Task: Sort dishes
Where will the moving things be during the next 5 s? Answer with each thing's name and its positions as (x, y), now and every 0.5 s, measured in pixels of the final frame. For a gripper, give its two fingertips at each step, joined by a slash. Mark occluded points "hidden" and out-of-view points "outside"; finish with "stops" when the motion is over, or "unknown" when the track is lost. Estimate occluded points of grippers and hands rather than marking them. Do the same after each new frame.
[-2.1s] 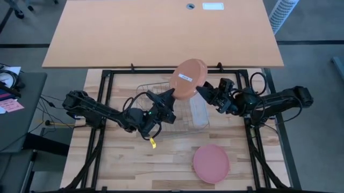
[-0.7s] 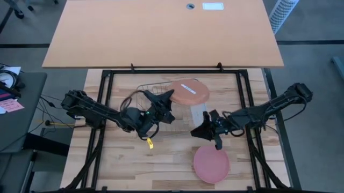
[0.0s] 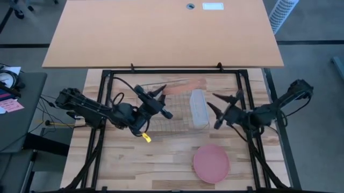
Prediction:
orange plate: (184, 87) (189, 94) (189, 94) (194, 93) (195, 99) (190, 104) (185, 107) (181, 108) (177, 108) (174, 109) (173, 109)
robot's left gripper: (167, 85)/(168, 87) (172, 91)/(173, 93) (172, 92)/(174, 94) (169, 98)/(174, 105) (166, 126)/(168, 135) (152, 136)/(154, 144) (148, 137)/(150, 144) (137, 127)/(140, 134) (135, 123)/(137, 131) (136, 125)/(138, 132) (140, 122)/(143, 130)
robot's right gripper: (208, 101)/(213, 93) (207, 89)/(214, 82) (209, 86)/(209, 85) (210, 81)/(210, 81) (200, 94)/(200, 94) (191, 101)/(191, 101) (182, 97)/(182, 97) (176, 102)/(176, 101) (175, 101)/(175, 101) (172, 103)/(172, 103) (172, 106)/(172, 104)

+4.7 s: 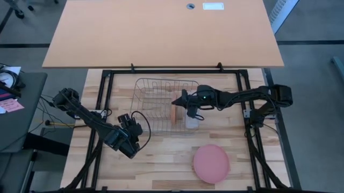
robot's left gripper: (136, 125)/(138, 132) (142, 122)/(145, 130) (139, 122)/(141, 129) (139, 122)/(142, 129) (144, 125)/(145, 129) (153, 131)/(153, 132) (155, 131)/(156, 134) (154, 134)/(155, 139) (151, 132)/(152, 141) (150, 126)/(152, 134) (150, 129)/(150, 133)
robot's right gripper: (172, 104)/(172, 104) (172, 106)/(170, 103) (172, 108)/(170, 103) (190, 111)/(193, 103) (201, 126)/(204, 117) (202, 122)/(205, 113) (202, 122)/(205, 113) (202, 125)/(205, 116) (203, 128)/(205, 119) (202, 126)/(205, 117) (202, 123)/(204, 115)

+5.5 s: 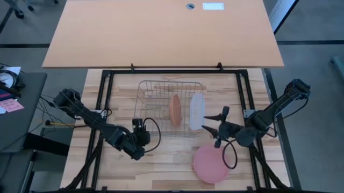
orange plate: (175, 110) (175, 110) (175, 110) (176, 110) (178, 109) (182, 108) (186, 107) (189, 107) stops
wire dish rack: (169, 109) (169, 109) (169, 109) (170, 108) (173, 107) (177, 106) (181, 105) (184, 105) stops
robot's left gripper: (149, 132)/(149, 136) (150, 134)/(150, 140) (147, 133)/(148, 140) (149, 133)/(149, 135) (158, 133)/(158, 133) (163, 133)/(163, 134) (166, 132)/(166, 132) (169, 130)/(169, 133) (170, 129)/(170, 133) (176, 143)/(175, 147) (176, 149)/(175, 153)
robot's right gripper: (202, 125)/(204, 117) (202, 125)/(204, 117) (202, 125)/(204, 117) (202, 125)/(204, 117) (202, 125)/(204, 117) (209, 124)/(210, 115) (209, 124)/(211, 116) (212, 124)/(214, 115) (219, 142)/(220, 134) (216, 156)/(217, 148) (216, 157)/(217, 150)

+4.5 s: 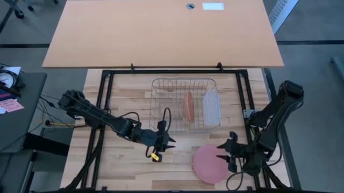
robot's left gripper: (176, 143)/(175, 147) (176, 149)/(175, 153) (176, 148)/(175, 152) (176, 148)/(176, 153) (180, 141)/(179, 145) (178, 140)/(178, 144) (178, 141)/(177, 145) (178, 148)/(177, 152) (180, 151)/(179, 155) (183, 152)/(182, 156) (187, 155)/(185, 159)
robot's right gripper: (216, 156)/(217, 148) (216, 157)/(217, 150) (218, 156)/(219, 147) (216, 153)/(217, 144) (216, 152)/(217, 143) (218, 149)/(219, 141) (219, 152)/(221, 144) (219, 158)/(221, 150) (214, 167)/(216, 159) (220, 167)/(221, 158) (221, 163)/(223, 154)

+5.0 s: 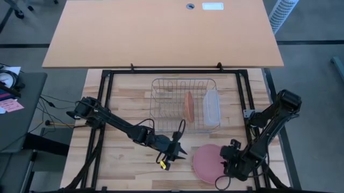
light pink plate: (211, 164) (211, 164) (213, 165) (215, 168) (215, 166) (213, 161) (213, 158) (209, 152) (206, 149) (202, 148) (200, 148)
robot's left gripper: (187, 155)/(185, 159) (186, 155)/(185, 159) (186, 155)/(185, 159) (186, 155)/(185, 159) (187, 150)/(186, 154) (190, 145)/(189, 153) (191, 144)/(191, 153) (191, 139)/(192, 149) (190, 136)/(193, 144) (191, 137)/(192, 141) (190, 136)/(191, 136)
robot's right gripper: (221, 164)/(223, 156) (222, 154)/(224, 146) (222, 151)/(223, 148) (222, 151)/(222, 150) (223, 147)/(223, 147) (222, 142)/(222, 142) (222, 140)/(222, 140) (218, 134)/(218, 134) (216, 132)/(216, 132) (213, 131)/(213, 131) (212, 133)/(213, 132)

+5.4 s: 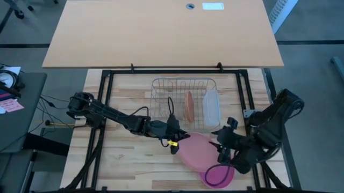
light pink plate: (198, 152) (186, 153) (123, 181) (123, 188) (126, 191) (135, 182) (128, 153) (113, 122) (122, 112) (127, 112) (145, 101)
robot's left gripper: (190, 136)/(190, 137) (179, 132)/(179, 133) (133, 165)/(132, 165) (118, 181)/(117, 181) (129, 191)/(128, 191) (142, 170)/(141, 170) (146, 121)/(145, 122) (128, 98)/(127, 98) (133, 89)/(132, 90) (138, 90)/(137, 91) (145, 86)/(145, 86)
robot's right gripper: (209, 141)/(212, 132) (223, 138)/(226, 127) (219, 136)/(222, 127) (213, 128)/(217, 120) (213, 127)/(216, 118) (211, 117)/(214, 109) (211, 114)/(214, 106) (211, 113)/(214, 105) (210, 109)/(213, 101) stops

